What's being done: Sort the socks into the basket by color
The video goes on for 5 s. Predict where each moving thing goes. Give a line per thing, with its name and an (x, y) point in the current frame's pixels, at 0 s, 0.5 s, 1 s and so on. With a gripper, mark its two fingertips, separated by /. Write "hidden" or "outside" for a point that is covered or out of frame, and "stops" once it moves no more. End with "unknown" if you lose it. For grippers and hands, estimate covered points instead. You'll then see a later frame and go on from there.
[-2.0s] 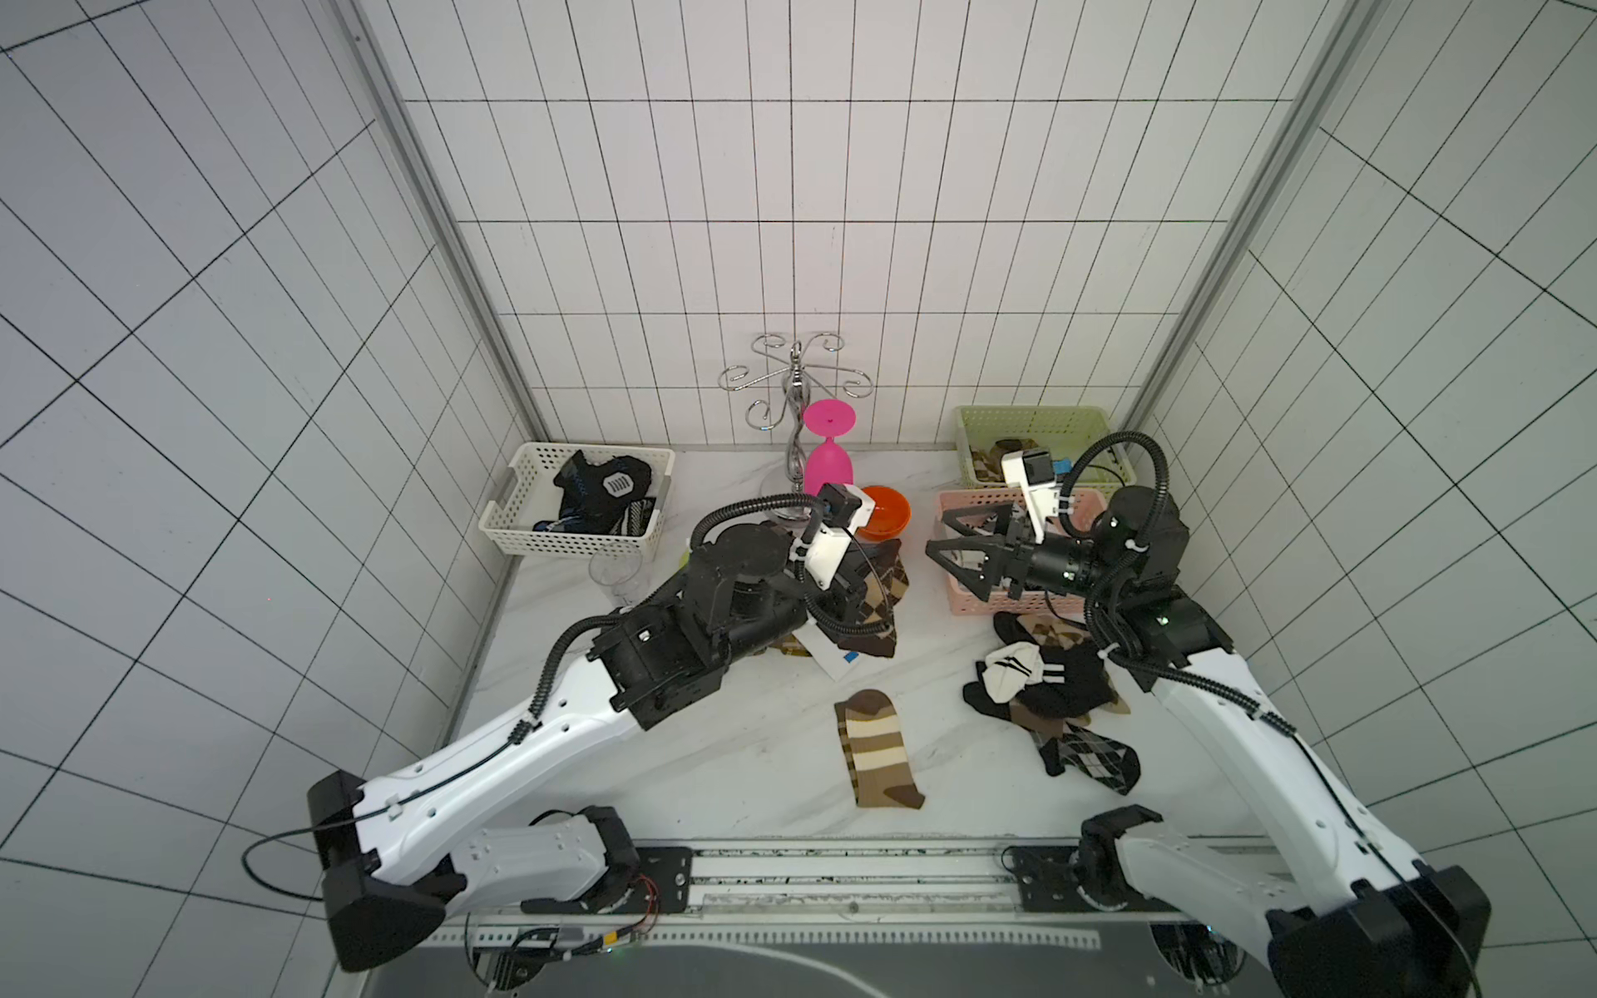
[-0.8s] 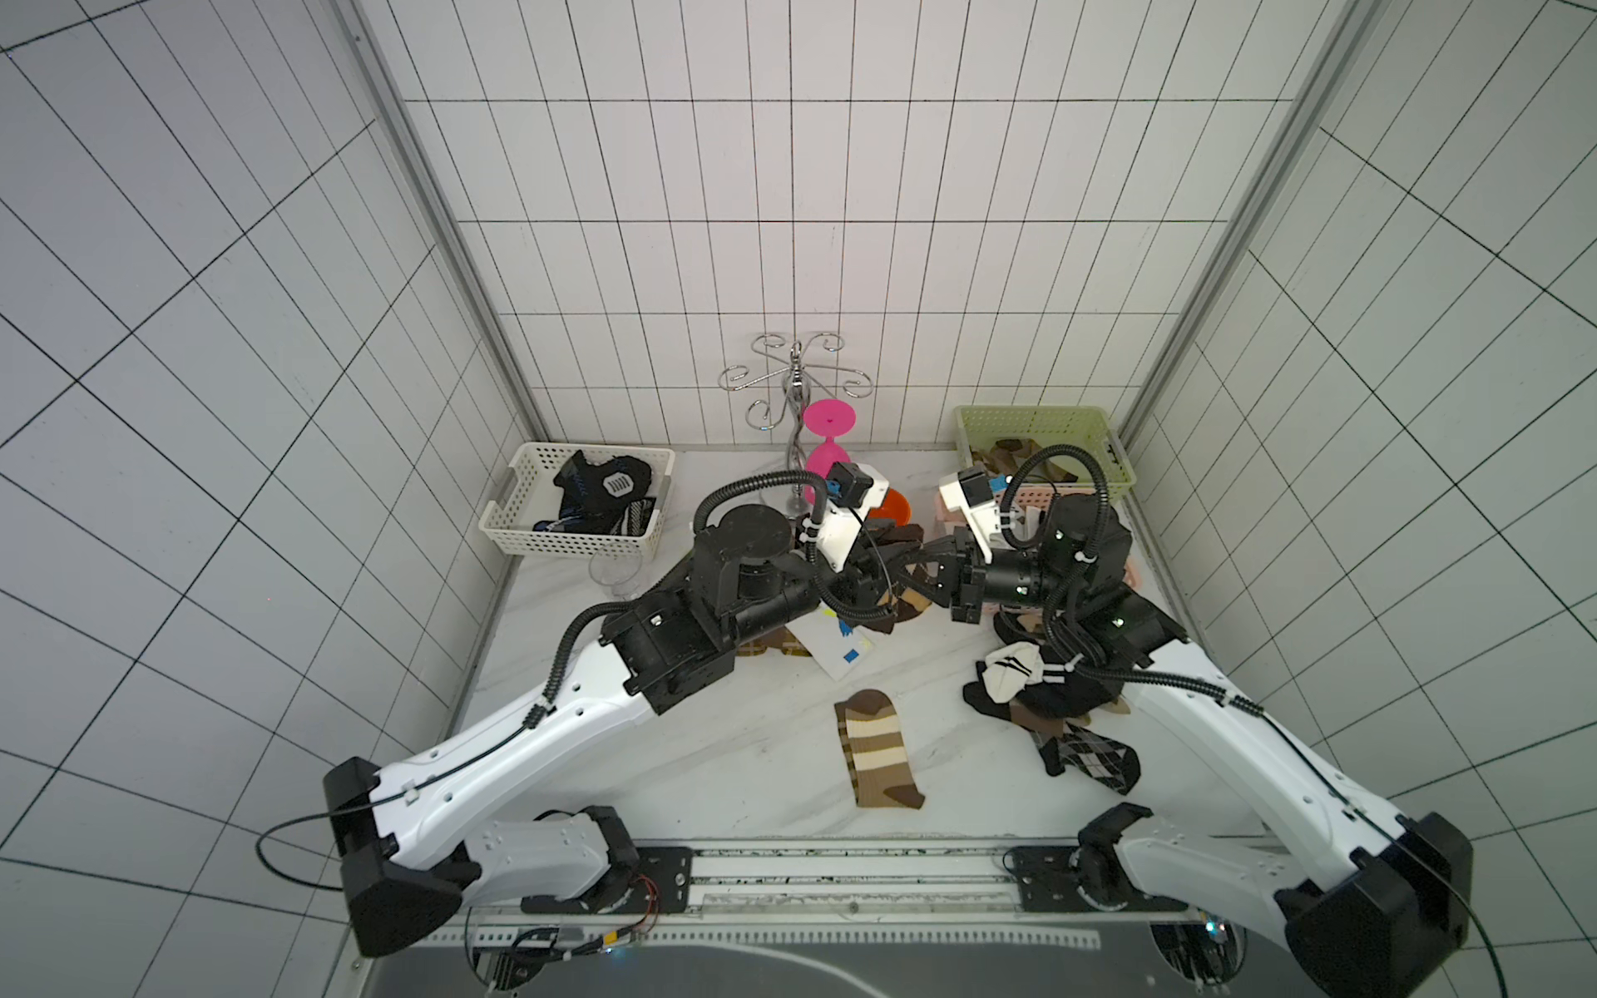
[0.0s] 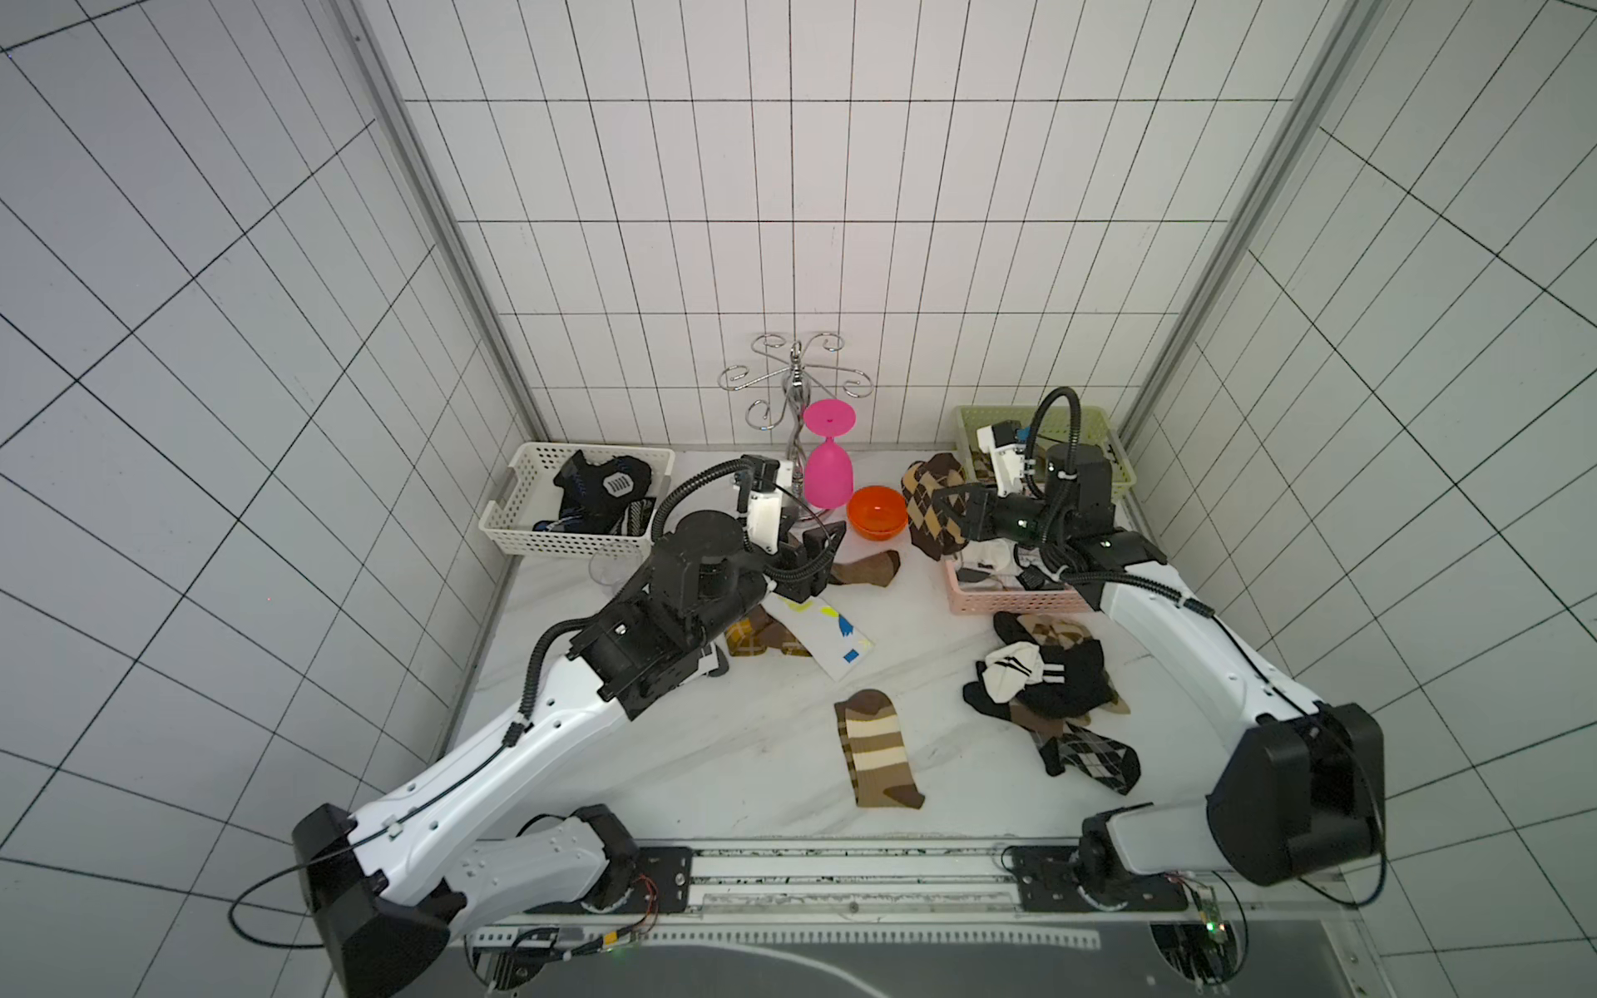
brown argyle sock: (933, 504) (976, 434) (1021, 424) (1032, 426) (1043, 429) stops
left gripper: (843, 524)/(833, 561) (826, 546)/(814, 584) (829, 541)/(816, 581) (845, 534)/(831, 573) (861, 526)/(847, 564) (867, 541)/(851, 579) (878, 595)/(855, 632) (893, 662)/(864, 699) (900, 724)/(870, 759) (892, 747)/(875, 763) (885, 746)/(875, 754)
right gripper: (933, 492)/(933, 501) (973, 427)/(973, 437) (1013, 412)/(1011, 422) (1024, 412)/(1021, 423) (1035, 412)/(1030, 424) (1035, 388)/(1027, 414) (1009, 386)/(1002, 412) (986, 416)/(979, 442) (981, 447)/(976, 474) stops

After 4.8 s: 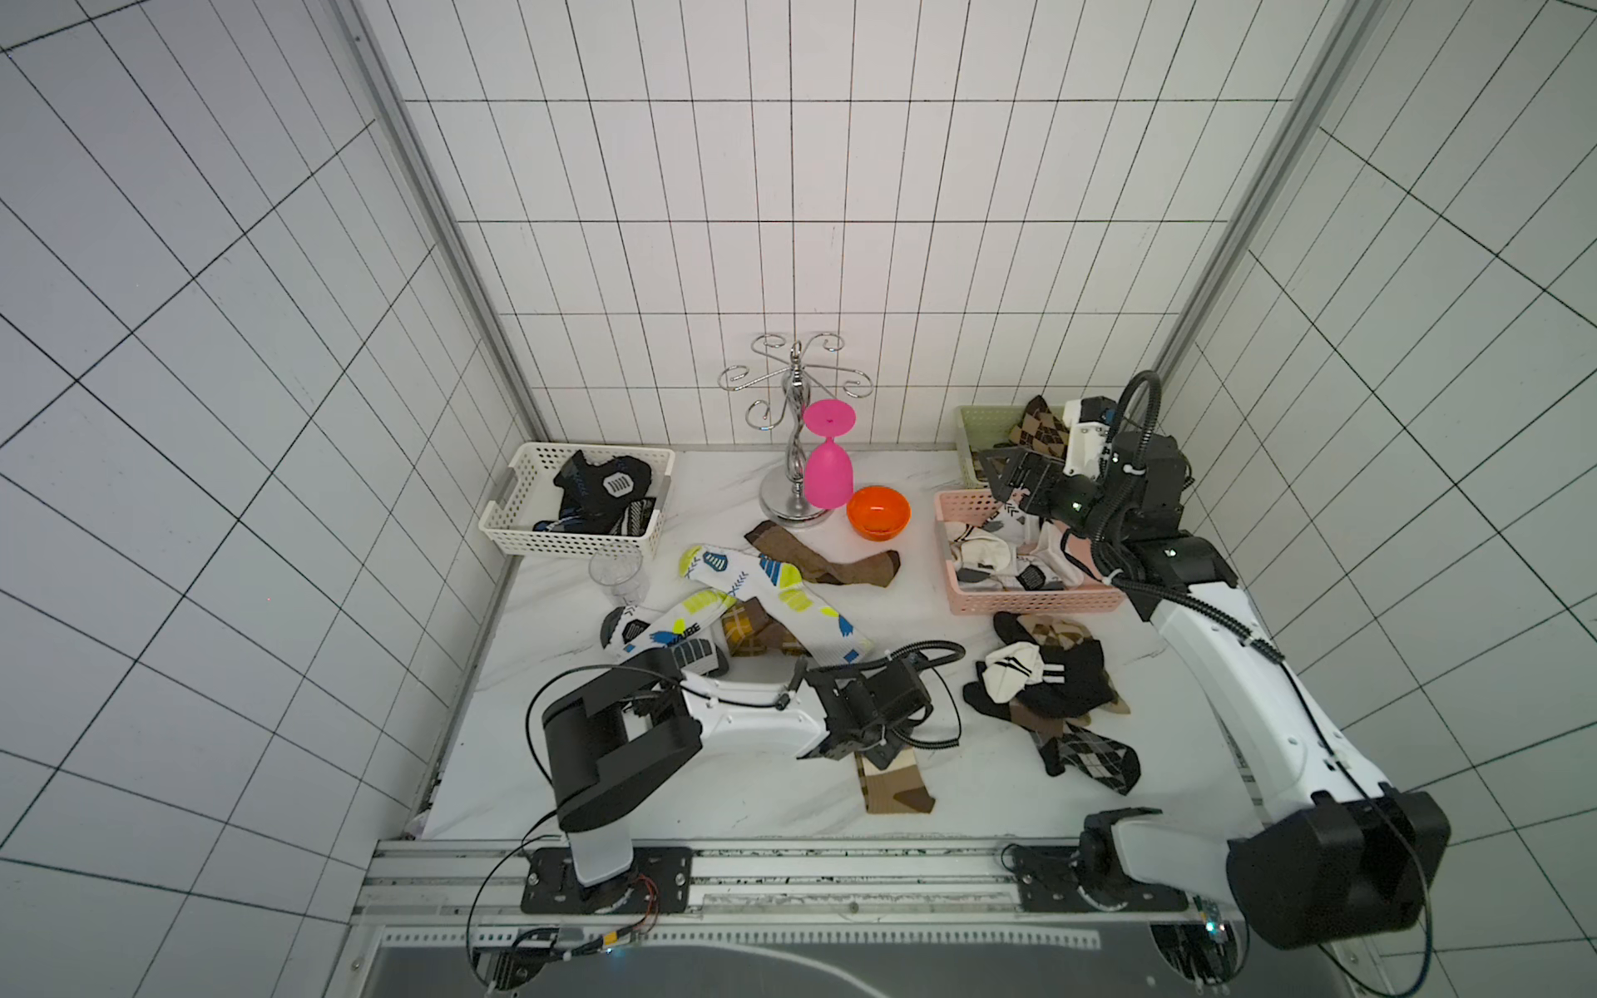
brown and cream striped sock: (886, 756) (876, 739) (868, 619) (870, 569) (877, 549) (906, 542) (955, 480) (991, 424) (1039, 421) (1082, 449) (1070, 454)
left gripper: (888, 753)/(878, 761) (878, 731)/(868, 739) (858, 609)/(853, 621) (856, 540)/(853, 551) (860, 524)/(857, 534) (837, 524)/(824, 558) (828, 534)/(812, 574) (829, 541)/(811, 581) (832, 536)/(817, 573) (851, 524)/(833, 559) (851, 524)/(833, 559)
right gripper: (981, 449)/(976, 477) (976, 464)/(976, 494) (938, 514)/(956, 546) (901, 539)/(889, 567) (867, 556)/(860, 569) (893, 545)/(890, 553) (942, 472)/(941, 482) (976, 409)/(973, 422) (1029, 414)/(1026, 424) (1074, 440)/(1069, 455) (1055, 412)/(1046, 437)

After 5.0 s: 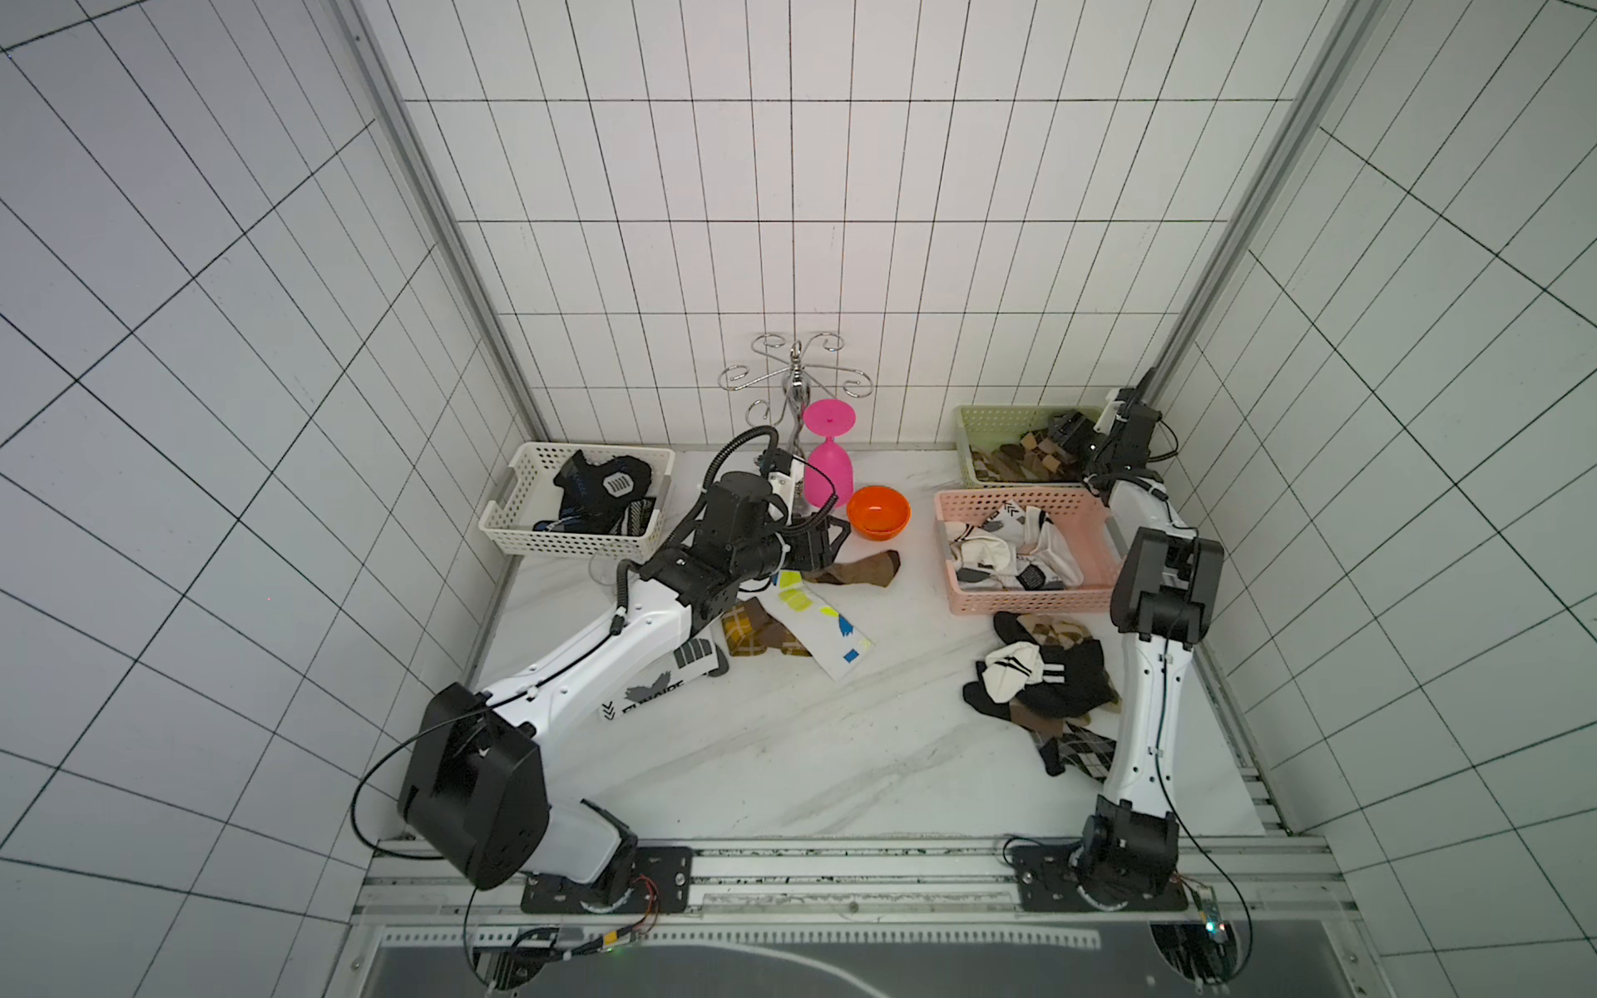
brown and cream striped sock: (1070, 454) (1057, 453) (1042, 448) (1035, 441) (1027, 443) (1020, 447) (1016, 443) (1019, 452) stops
left gripper: (851, 524)/(833, 559) (845, 528)/(828, 563) (841, 534)/(826, 569) (841, 534)/(826, 569) (841, 534)/(826, 569) (841, 534)/(826, 569) (843, 534)/(826, 569) (845, 536)/(828, 571) (850, 539)/(832, 574) (862, 557)/(841, 591) (861, 584)/(838, 614)
right gripper: (1055, 412)/(1046, 437) (1048, 376)/(1042, 404) (1010, 413)/(1021, 441) (1032, 404)/(1033, 440) (1057, 403)/(1044, 441) (1045, 400)/(1036, 440) (1015, 393)/(1015, 423) (1021, 403)/(1012, 432) (1028, 399)/(1013, 430) (1006, 416)/(993, 447) (973, 469)/(971, 501)

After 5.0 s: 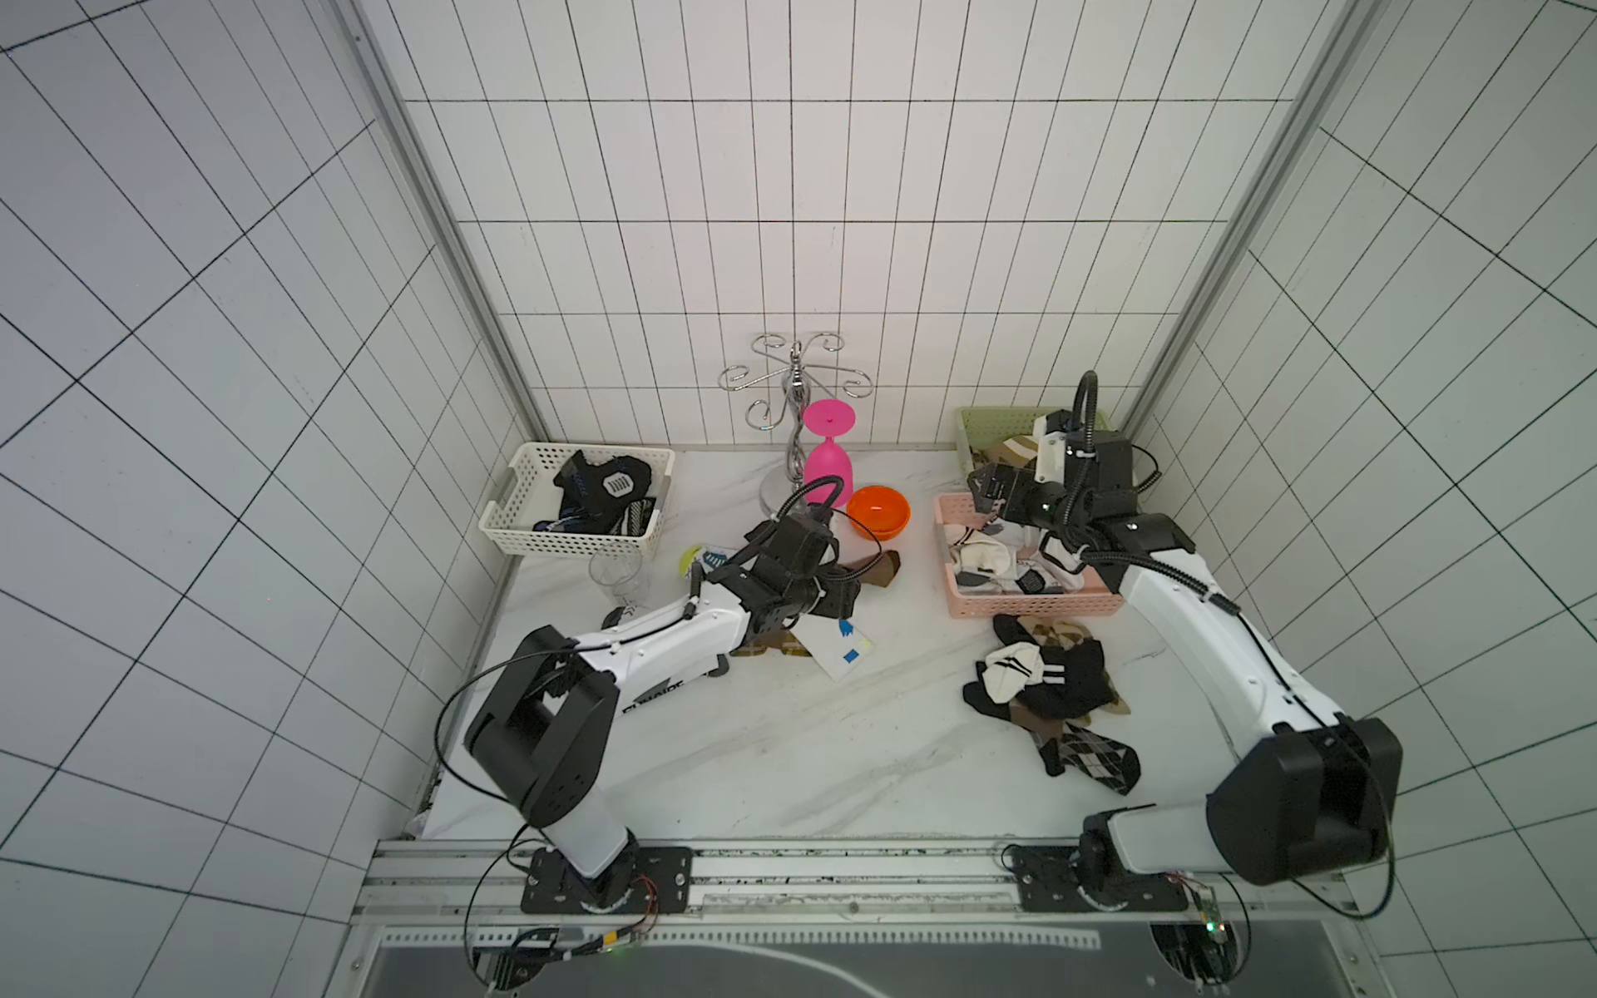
plain brown sock: (823, 556) (823, 556) (825, 558) (828, 563) (868, 554) (908, 559) (911, 559) (908, 549) (944, 518) (1003, 439) (1028, 422)
left gripper: (861, 584)/(838, 614) (858, 571)/(840, 601) (851, 571)/(841, 587) (844, 576)/(837, 584) (855, 560)/(850, 570) (891, 546)/(888, 554) (898, 536)/(898, 544) (901, 526)/(896, 539) (861, 514)/(856, 526) (843, 511)/(833, 529) (831, 514)/(823, 533)
right gripper: (973, 469)/(971, 501) (970, 474)/(971, 508) (965, 480)/(971, 513) (959, 488)/(969, 520) (936, 509)/(956, 541) (896, 531)/(931, 571) (888, 529)/(893, 544) (886, 526)/(886, 534) (927, 491)/(927, 499) (993, 412)/(993, 422) (1018, 403)/(1016, 413)

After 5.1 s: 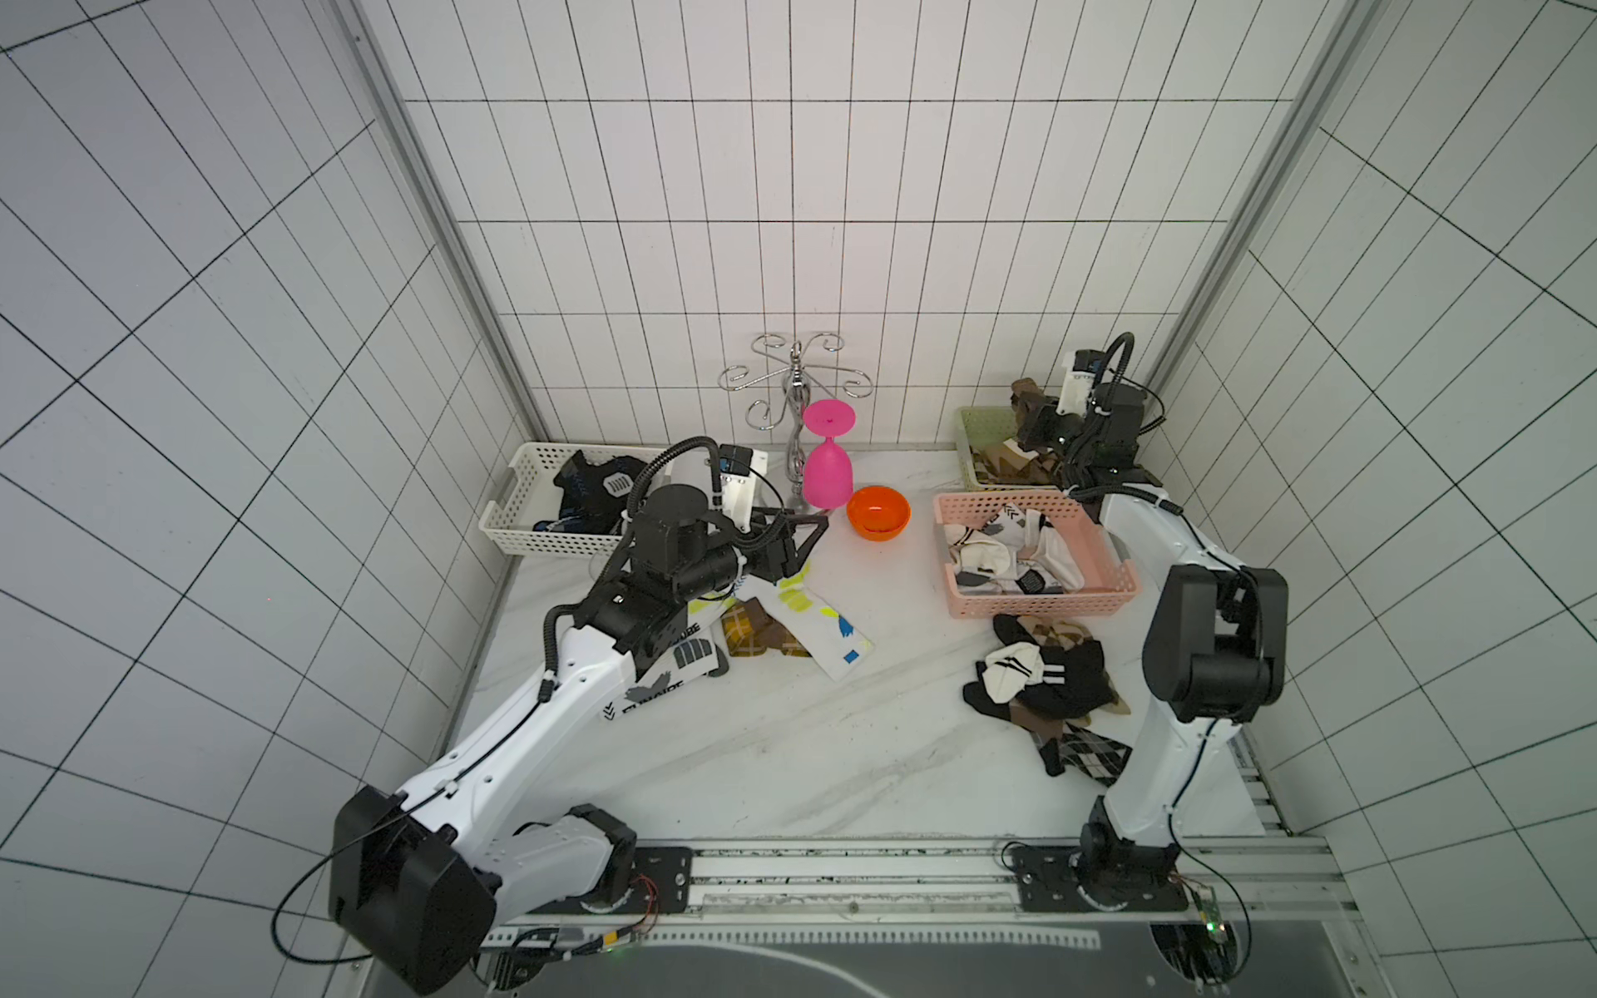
plain brown sock: (1033, 419) (1041, 424) (1038, 446) (1027, 452) (1023, 452) hidden hidden hidden hidden (1023, 452) (1023, 452)
mustard and brown plaid sock: (761, 631) (761, 631) (761, 631) (761, 631) (761, 631) (761, 631) (761, 632) (761, 639) (751, 629) (779, 576) (816, 536)
left gripper: (829, 514)/(821, 534) (827, 515)/(816, 536) (833, 521)/(818, 546) (827, 529)/(812, 555) (798, 567)/(783, 600) (776, 605)/(760, 639) (772, 624)/(753, 651) (761, 639)/(751, 649) (761, 616)/(754, 624) (786, 554)/(783, 564) (809, 516)/(807, 525)
right gripper: (1023, 402)/(1021, 412) (1031, 411)/(1026, 425) (1030, 424)/(1023, 444) (1011, 394)/(1004, 425) (970, 375)/(969, 411) (920, 425)/(933, 463) (925, 450)/(943, 488) (921, 457)/(943, 497) (916, 462)/(941, 501) (871, 501)/(911, 536) (863, 494)/(873, 524)

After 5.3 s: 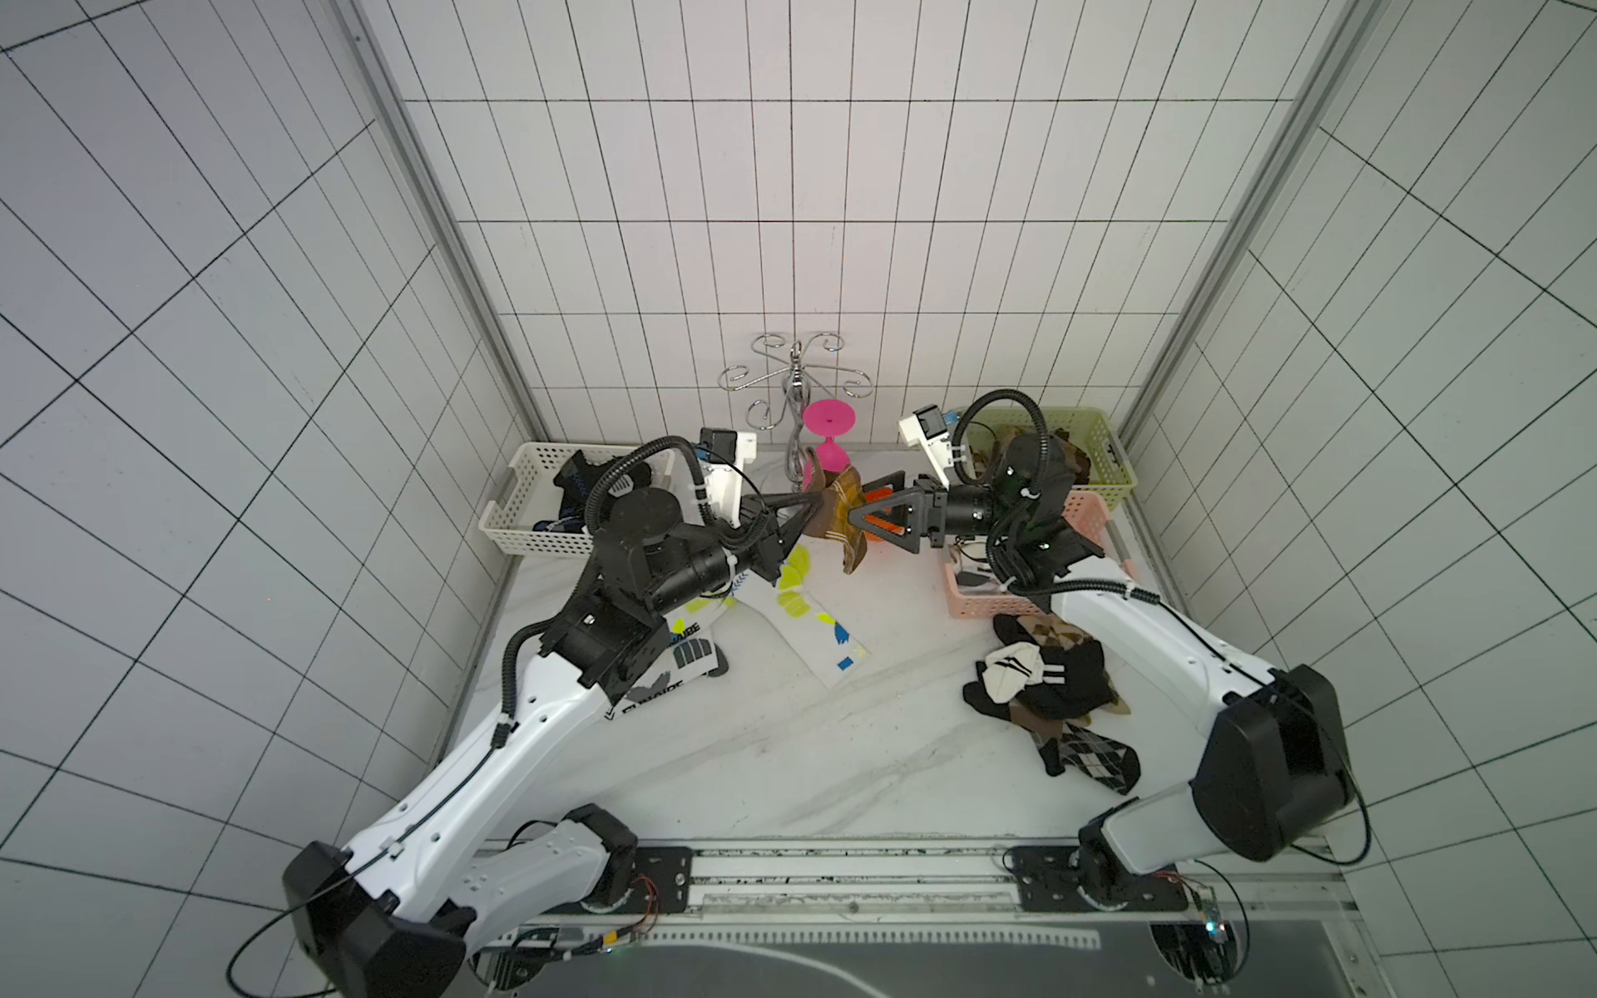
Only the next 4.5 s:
mustard and brown plaid sock: (838, 511) (861, 520) (894, 505) (963, 450) (1020, 423) (1050, 417) (1061, 425) (1048, 442) (1031, 452) (1031, 452)
left gripper: (823, 494)/(821, 501) (840, 494)/(833, 508) (827, 496)/(820, 513) (817, 512)/(808, 532) (810, 522)/(800, 544) (816, 524)/(805, 548) (826, 515)/(812, 542) (831, 509)/(816, 536) (841, 521)/(822, 553) (889, 569)/(860, 603)
right gripper: (858, 489)/(851, 516) (846, 497)/(845, 510) (873, 485)/(873, 493) (965, 442)/(963, 451) (1014, 420)/(1011, 430) (1039, 417)/(1036, 427) (1052, 420)/(1046, 434) (1057, 412)/(1047, 435) (1035, 382)/(1024, 415) (1006, 401)/(997, 434)

